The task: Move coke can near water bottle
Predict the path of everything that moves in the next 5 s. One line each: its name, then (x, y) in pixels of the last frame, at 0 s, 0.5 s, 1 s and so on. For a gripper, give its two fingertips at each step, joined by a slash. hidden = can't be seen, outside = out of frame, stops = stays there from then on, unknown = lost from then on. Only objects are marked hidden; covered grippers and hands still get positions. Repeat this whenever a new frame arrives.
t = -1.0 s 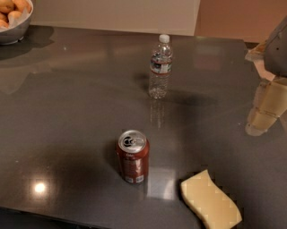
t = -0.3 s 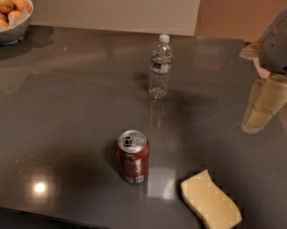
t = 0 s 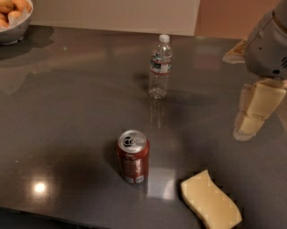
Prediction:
red coke can: (133, 157) (133, 157) (133, 157) (133, 157) (133, 157) (133, 157) (131, 164) (135, 148) (143, 122) (152, 104) (160, 86)
robot gripper: (224, 59)/(240, 138) (198, 79)/(226, 166) (173, 98)/(206, 190) (158, 108)/(185, 198) (145, 116)/(165, 199) (134, 123)/(146, 197) (123, 140)/(126, 180) (129, 125)/(128, 160) (142, 99)/(135, 129) (151, 83)/(142, 108) (161, 67)/(150, 88)

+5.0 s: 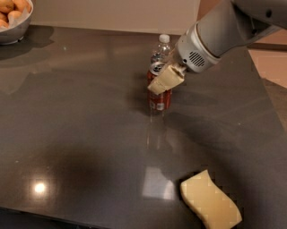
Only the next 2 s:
red coke can: (160, 86) (167, 85) (173, 85) (176, 87) (178, 89)
robot gripper: (161, 67)/(150, 88) (167, 66)/(157, 85) (173, 68)/(163, 85) (176, 70)/(166, 87) (178, 72)/(169, 89)

